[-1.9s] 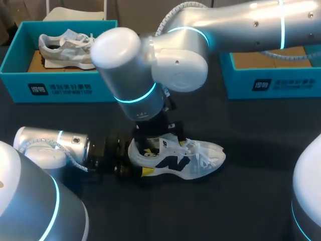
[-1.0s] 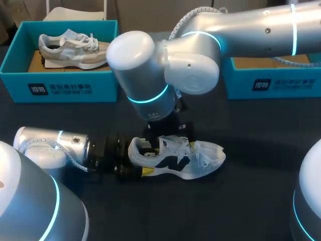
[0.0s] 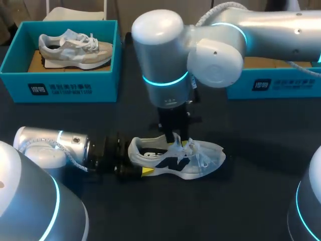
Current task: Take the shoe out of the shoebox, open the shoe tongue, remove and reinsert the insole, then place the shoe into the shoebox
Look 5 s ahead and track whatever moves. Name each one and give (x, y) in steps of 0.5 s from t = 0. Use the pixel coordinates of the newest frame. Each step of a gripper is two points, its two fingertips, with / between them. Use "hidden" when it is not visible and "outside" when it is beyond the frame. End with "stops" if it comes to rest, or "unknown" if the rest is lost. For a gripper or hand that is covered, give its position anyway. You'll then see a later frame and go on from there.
robot's right gripper: (174, 147)/(182, 146) (195, 144)/(195, 144) (213, 149)/(214, 149) (210, 157)/(219, 159) (202, 142)/(228, 145) (191, 132)/(212, 127) (174, 136)/(175, 135) (162, 141)/(162, 141) (146, 145)/(146, 145) (149, 149)/(149, 149) (153, 149)/(153, 149)

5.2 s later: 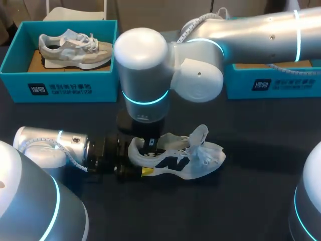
robot's right gripper: (153, 149)/(153, 149) (155, 152)/(155, 152) (161, 152)/(161, 152) (171, 151)/(171, 151) (174, 159)/(174, 150) (174, 161)/(174, 157) (171, 164)/(171, 163) (173, 161)/(173, 161) (176, 155)/(176, 155) (176, 149)/(176, 148) (174, 150)/(172, 143)

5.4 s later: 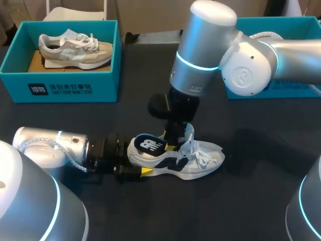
black insole with white logo: (175, 154) (175, 154) (175, 154) (175, 154) (175, 155) (170, 154) (160, 151) stops
robot's right gripper: (169, 150)/(167, 141) (167, 149)/(166, 143) (165, 150)/(164, 142) (161, 148)/(161, 140) (160, 147)/(160, 146) (155, 144)/(155, 144) (142, 141)/(141, 139) (153, 144)/(149, 132) (156, 150)/(152, 133) (153, 153)/(150, 139) (151, 155)/(149, 147)

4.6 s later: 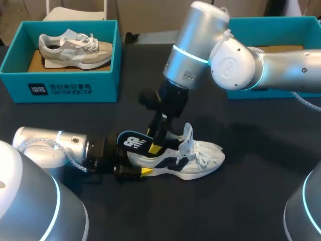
black insole with white logo: (160, 151) (160, 151) (160, 151) (160, 151) (155, 146) (148, 139) (139, 120) (148, 110) (158, 102) (176, 101) (194, 105)
robot's right gripper: (152, 153)/(149, 141) (150, 156)/(149, 148) (148, 154)/(147, 147) (146, 153)/(145, 149) (138, 145)/(138, 144) (136, 142)/(136, 141) (123, 116)/(122, 115) (128, 114)/(128, 113) (146, 98)/(146, 97) (159, 93)/(159, 92) (181, 101)/(181, 101)

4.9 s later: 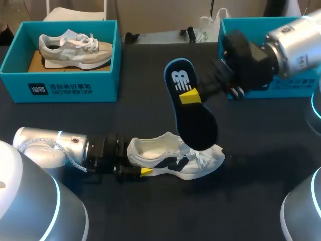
black insole with white logo: (192, 106) (201, 101) (213, 104) (223, 104) (226, 109) (224, 106) (220, 99) (214, 96) (210, 95) stops
robot's left gripper: (152, 150)/(152, 170) (152, 150)/(152, 170) (152, 150)/(152, 170) (152, 150)/(152, 170) (152, 150)/(152, 170) (152, 150)/(152, 170) (152, 150)/(152, 170) (152, 150)/(152, 170) (152, 150)/(152, 170) (147, 149)/(145, 170) (134, 149)/(131, 169)
robot's right gripper: (179, 99)/(179, 99) (190, 91)/(190, 90) (199, 97)/(198, 96) (216, 90)/(216, 90) (217, 94)/(216, 94) (217, 94)/(217, 93) (213, 85)/(213, 85) (207, 81)/(207, 81) (202, 81)/(201, 80) stops

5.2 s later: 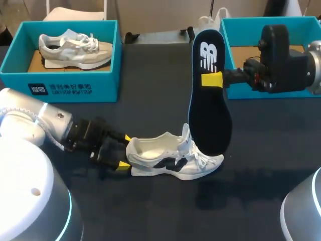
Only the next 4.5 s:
white sneaker with black logo: (175, 158) (175, 158) (175, 158) (175, 158) (175, 158) (175, 158) (175, 158) (174, 156) (172, 149) (169, 142)
robot's left gripper: (133, 146)/(129, 166) (128, 139)/(126, 159) (129, 135)/(130, 157) (136, 130)/(137, 153) (141, 129)/(142, 152) (156, 122)/(157, 145) (164, 126)/(165, 145) (167, 138)/(167, 146) (168, 140)/(168, 141) (165, 125)/(164, 126)

